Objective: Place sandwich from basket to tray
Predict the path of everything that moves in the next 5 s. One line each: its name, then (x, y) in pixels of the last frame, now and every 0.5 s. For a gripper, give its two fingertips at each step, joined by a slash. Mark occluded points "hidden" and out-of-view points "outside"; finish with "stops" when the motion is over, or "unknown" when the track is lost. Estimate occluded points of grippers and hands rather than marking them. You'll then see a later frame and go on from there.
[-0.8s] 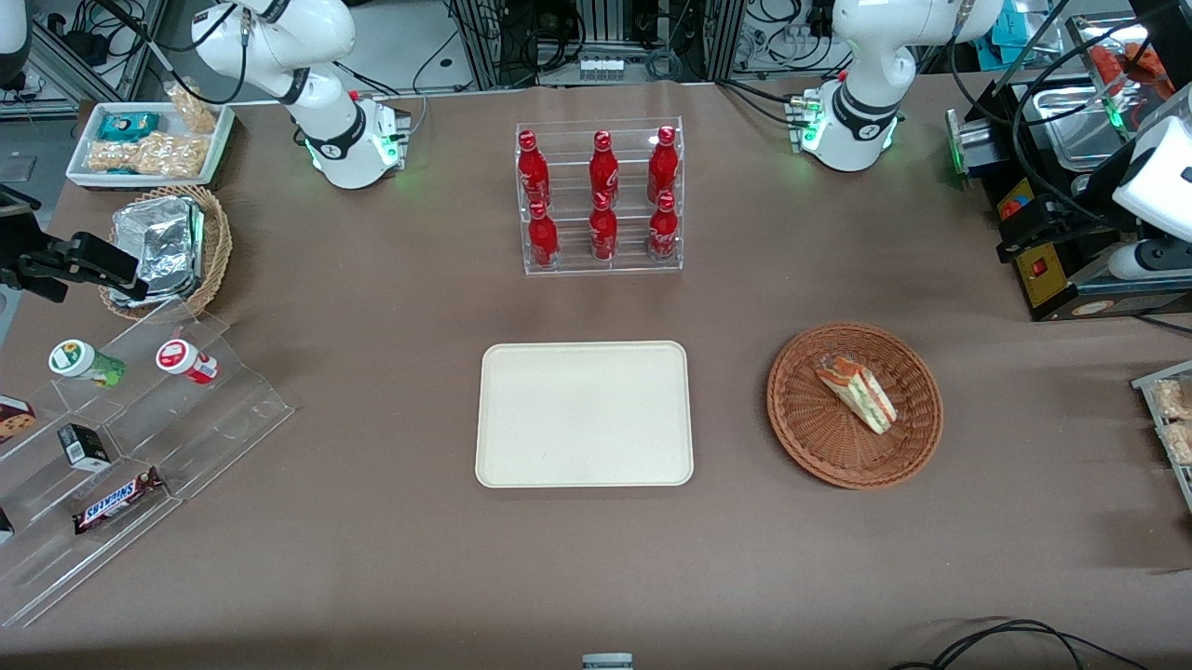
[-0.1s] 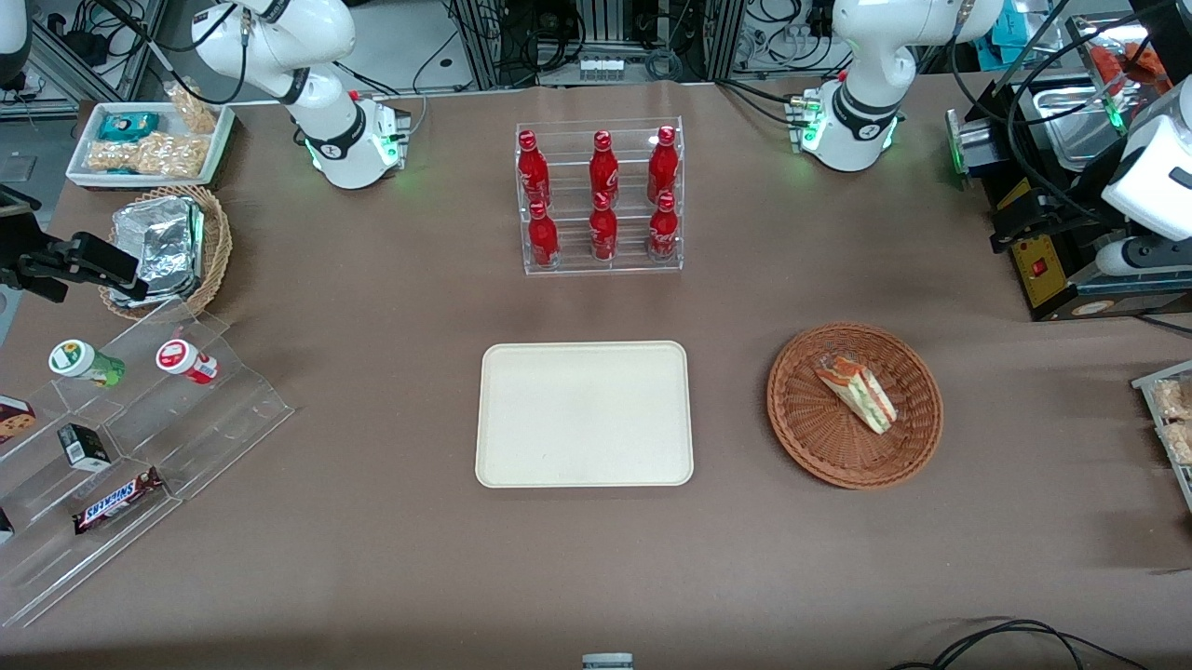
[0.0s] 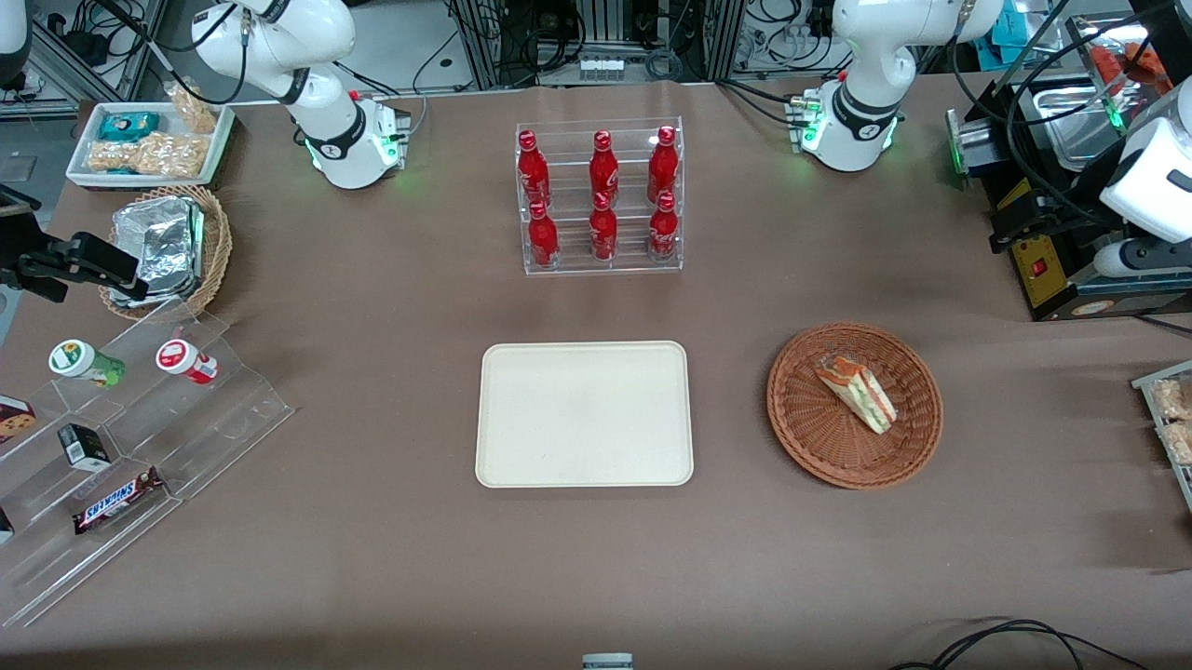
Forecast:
triangular sandwich: (857, 393) (857, 393) (857, 393) (857, 393) (857, 393) (858, 388) (777, 412) (688, 436) (614, 419) (591, 414) (590, 415)
gripper: (996, 247)/(1072, 240) (959, 278)/(1028, 272) (884, 346)/(940, 335) (848, 381)/(881, 343) (843, 393)/(867, 351) (852, 377)/(863, 364) (797, 376)/(805, 372) (676, 408)/(684, 407) (597, 390)/(605, 390) (589, 390)/(597, 389) (572, 396)/(603, 390)

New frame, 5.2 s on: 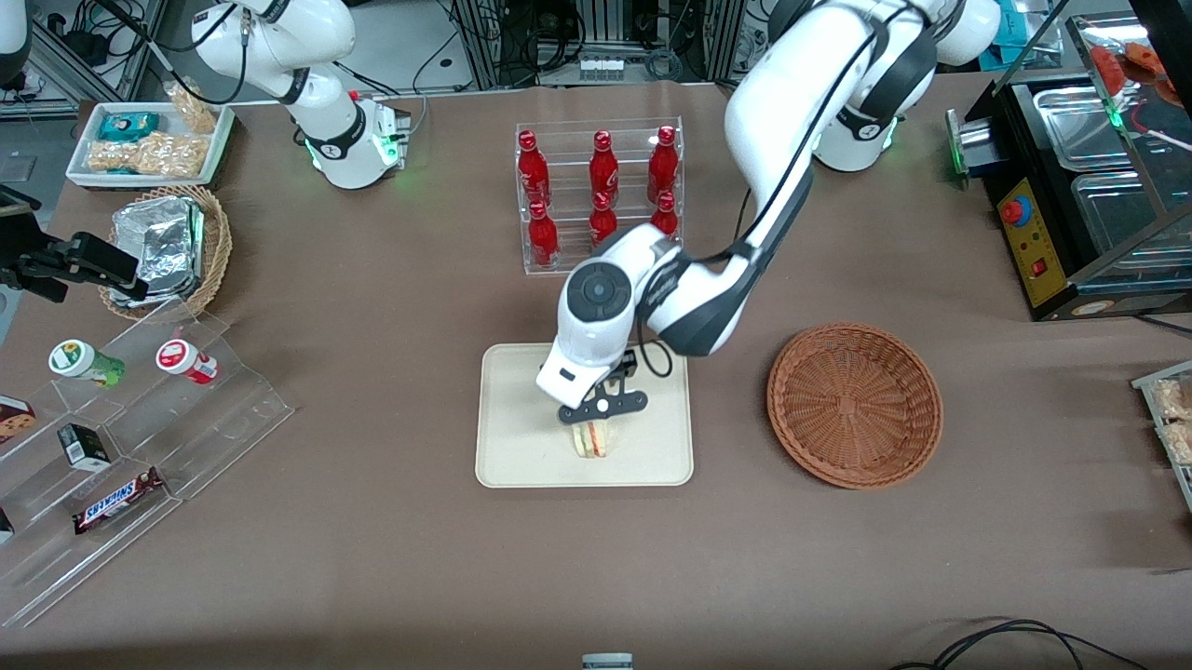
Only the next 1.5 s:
gripper: (565, 391)/(608, 382) (652, 350)/(712, 327) (796, 333)/(859, 313) (934, 261)/(1004, 252)

